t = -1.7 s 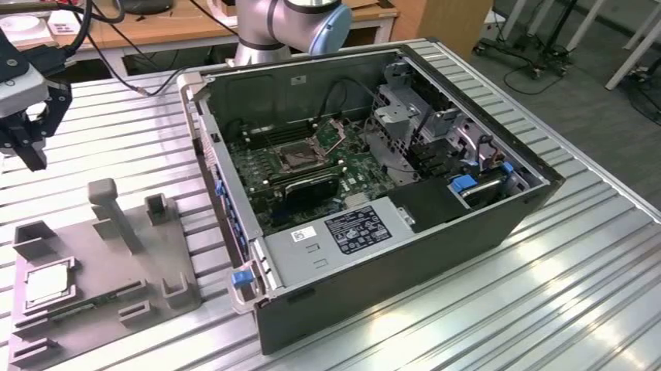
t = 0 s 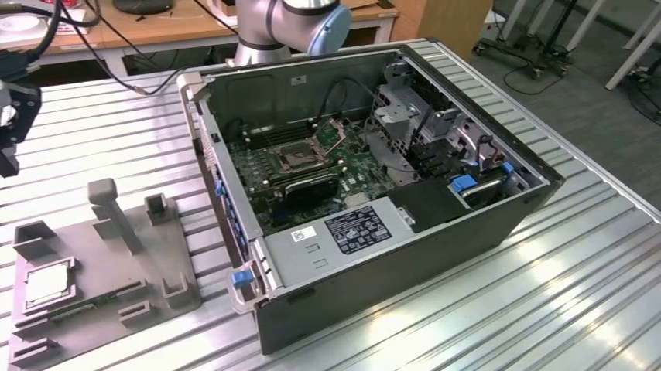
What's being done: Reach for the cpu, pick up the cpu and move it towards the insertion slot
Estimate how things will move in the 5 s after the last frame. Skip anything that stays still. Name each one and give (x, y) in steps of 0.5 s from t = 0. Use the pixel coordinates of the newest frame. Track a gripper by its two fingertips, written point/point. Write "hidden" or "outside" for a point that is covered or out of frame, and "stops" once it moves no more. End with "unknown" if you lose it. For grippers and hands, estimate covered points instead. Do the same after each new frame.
black two-finger gripper: (13, 173)/(5, 176) (14, 173)/(3, 177) (14, 173)/(0, 178) (22, 170)/(0, 180) (30, 169)/(0, 183) (36, 171)/(0, 189) (32, 182)/(0, 201) (31, 186)/(0, 205) stops

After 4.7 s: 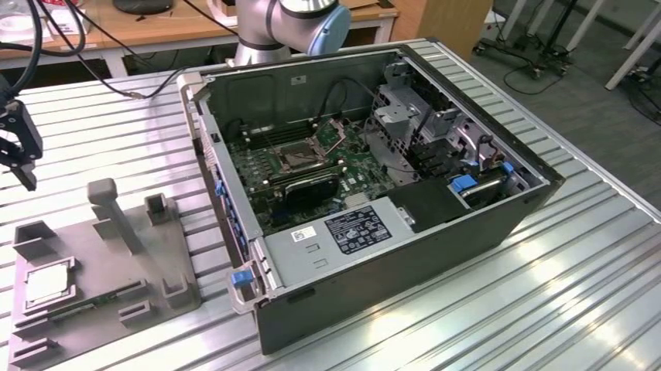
black two-finger gripper: (32, 189)/(0, 208) (33, 190)/(0, 209) (34, 193)/(0, 212) (35, 197)/(0, 217) (36, 202)/(0, 221) (38, 206)/(0, 225) (39, 209)/(0, 228) (40, 212)/(0, 231) (41, 215)/(0, 234) (42, 218)/(0, 237) (43, 220)/(0, 240)

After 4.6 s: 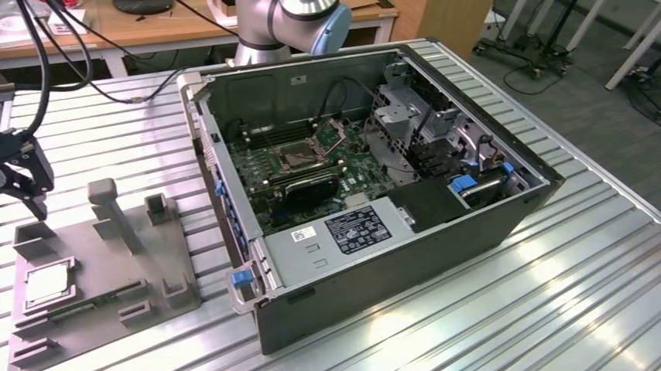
black two-finger gripper: (42, 218)/(0, 238) (43, 221)/(0, 240) (44, 223)/(0, 243) (45, 226)/(0, 245) (46, 226)/(0, 246) (46, 227)/(0, 246) (48, 228)/(0, 248) (49, 230)/(0, 249) (50, 231)/(0, 251) stops

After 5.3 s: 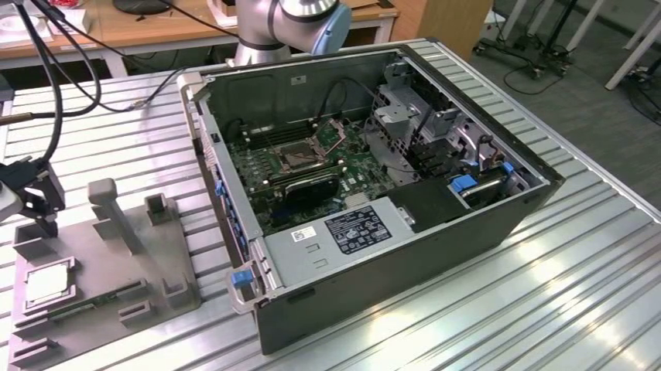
black two-finger gripper: (54, 236)/(0, 256) (54, 237)/(0, 257) (55, 238)/(0, 258) (56, 240)/(0, 260) (56, 240)/(0, 260) (56, 240)/(0, 260) (58, 242)/(0, 262) (60, 244)/(0, 264) (62, 247)/(0, 267) stops

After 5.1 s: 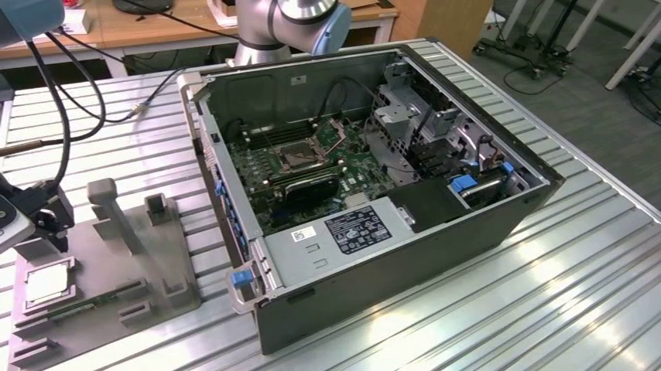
black two-finger gripper: (64, 250)/(0, 270) (64, 250)/(0, 270) (64, 251)/(0, 271) (65, 252)/(1, 272) (66, 254)/(1, 274) (68, 256)/(3, 276) (70, 259)/(6, 279) (73, 262)/(9, 283) (76, 266)/(12, 286) (79, 269)/(15, 290) (81, 273)/(17, 293)

